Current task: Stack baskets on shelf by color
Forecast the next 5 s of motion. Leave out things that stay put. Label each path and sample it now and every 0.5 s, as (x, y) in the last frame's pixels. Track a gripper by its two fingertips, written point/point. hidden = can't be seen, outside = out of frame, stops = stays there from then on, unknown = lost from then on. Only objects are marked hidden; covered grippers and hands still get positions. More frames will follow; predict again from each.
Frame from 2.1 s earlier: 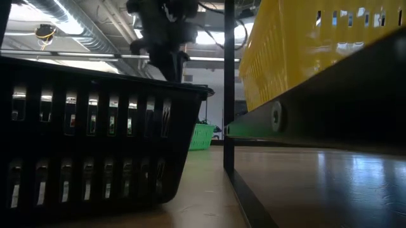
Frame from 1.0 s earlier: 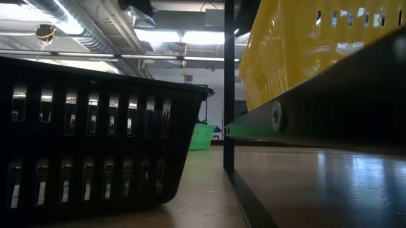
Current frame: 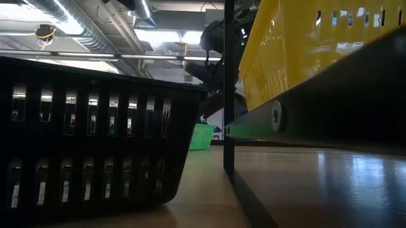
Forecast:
green plastic basket: (187, 137) (187, 137) (186, 135) (183, 130) (181, 128) (178, 128) (171, 131) (169, 135) (170, 136) (172, 135) (173, 122)
robot's right gripper: (198, 112)/(202, 114) (201, 116)/(205, 118) (201, 118)/(205, 120) (201, 132)/(205, 133) (199, 137)/(204, 139) (196, 135)/(200, 138) (187, 127)/(191, 130) (186, 126)/(190, 129) (185, 128)/(189, 130) (184, 137)/(188, 139) (187, 135)/(187, 135)

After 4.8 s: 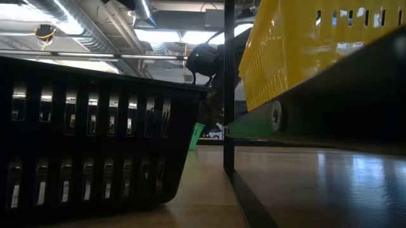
green plastic basket: (174, 135) (171, 103) (183, 74) (209, 44) (245, 17) (294, 7) (327, 10) hidden hidden hidden hidden
robot's left gripper: (135, 7)/(135, 5) (135, 7)/(135, 6) outside outside outside outside outside outside outside outside outside
robot's right gripper: (186, 138)/(186, 138) (186, 109)/(186, 109) (198, 75)/(198, 75) (228, 47)/(228, 47) (264, 21)/(264, 21) (330, 9)/(330, 9) outside outside outside outside outside

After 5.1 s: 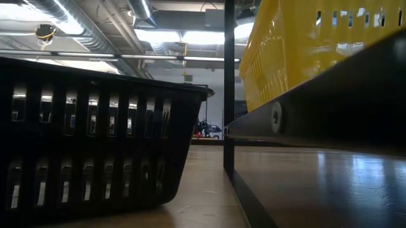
robot's left gripper: outside outside outside outside outside outside outside outside (144, 9)/(144, 6) (114, 12)/(115, 8) (105, 7)/(106, 2)

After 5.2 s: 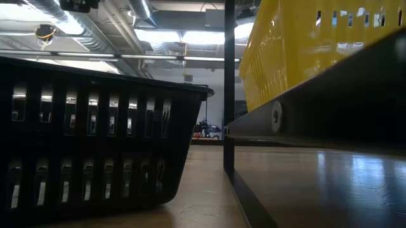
black plastic basket: (92, 139) (92, 139) (92, 139) (92, 139) (92, 139) (92, 139) (86, 139) (80, 138) (74, 138) (74, 138) (65, 129)
robot's left gripper: (98, 6)/(99, 1) (81, 1)/outside (54, 6)/(58, 1) (66, 31)/(69, 23) (59, 84)/(60, 79) (63, 97)/(64, 91) (62, 93)/(63, 87) (57, 101)/(59, 98) (58, 106)/(59, 104) (55, 124)/(55, 123) (60, 100)/(60, 100)

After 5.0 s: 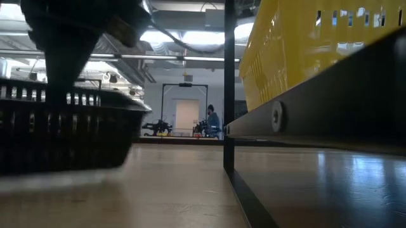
black plastic basket: (65, 129) (121, 49) (167, 39) (179, 34) (181, 34) (183, 34) (187, 36) (195, 31) (211, 17) (223, 5) hidden
robot's left gripper: (60, 100)/(60, 100) (115, 36)/(115, 36) (156, 26)/(156, 26) (170, 19)/(170, 19) (171, 19)/(171, 19) (173, 15)/(173, 15) (176, 16)/(177, 16) (179, 23)/(182, 21) outside outside outside
robot's right gripper: outside outside outside outside outside (206, 13)/(209, 14) (207, 17)/(207, 17) (209, 18)/(209, 18) (214, 22)/(214, 22) outside outside

